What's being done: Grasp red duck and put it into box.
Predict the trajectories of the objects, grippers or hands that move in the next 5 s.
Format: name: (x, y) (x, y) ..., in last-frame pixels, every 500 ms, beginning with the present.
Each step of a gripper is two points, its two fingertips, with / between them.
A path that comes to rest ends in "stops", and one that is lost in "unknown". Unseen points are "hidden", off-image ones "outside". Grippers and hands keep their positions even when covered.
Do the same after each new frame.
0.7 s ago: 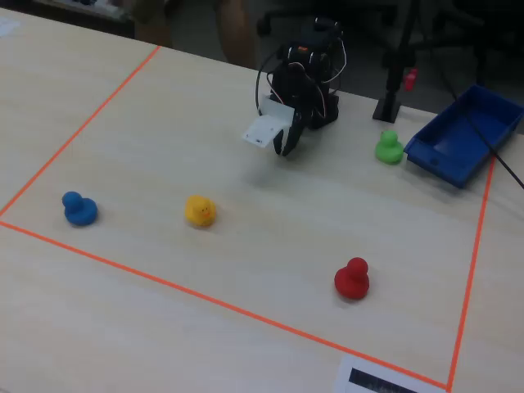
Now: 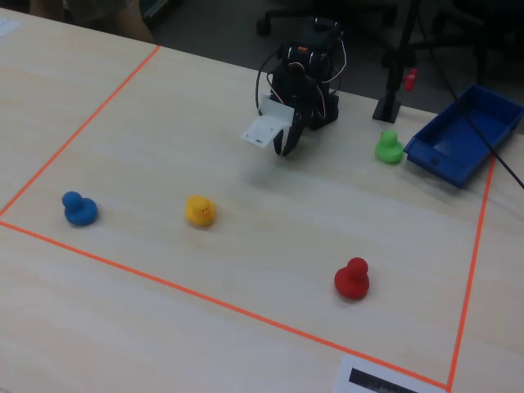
red duck: (352, 279) (352, 279) (352, 279) (352, 279) (352, 279) (352, 279) (352, 279) (352, 279) (352, 279) (346, 275) (345, 192)
gripper: (281, 155)/(281, 155) (281, 155)/(281, 155) (281, 155)/(281, 155) (281, 155)/(281, 155) (275, 154)/(289, 161) (282, 169)/(318, 183) (310, 215)/(351, 229) (336, 245)/(381, 260) (336, 265)/(380, 281) (340, 277)/(347, 280) (335, 200)/(339, 202)

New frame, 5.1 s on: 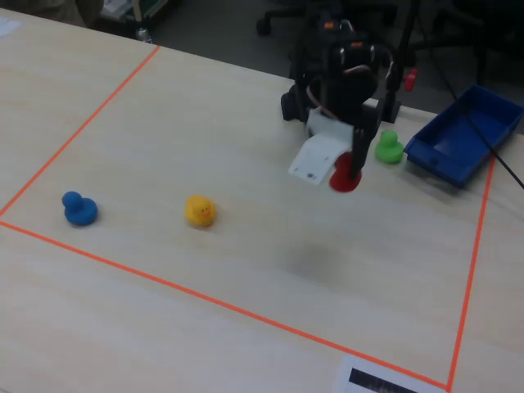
red duck: (345, 172) (378, 128) (412, 93) (442, 109) (448, 127) (445, 138) (472, 137) (481, 136) (482, 135) stops
gripper: (344, 176)/(348, 177) (389, 109)/(394, 109) (407, 94)/(412, 93) (443, 109)/(448, 108) (444, 129)/(449, 129) (438, 134)/(445, 134) (433, 143)/(437, 143) (317, 187)/(317, 187) (274, 155)/(274, 155) stops

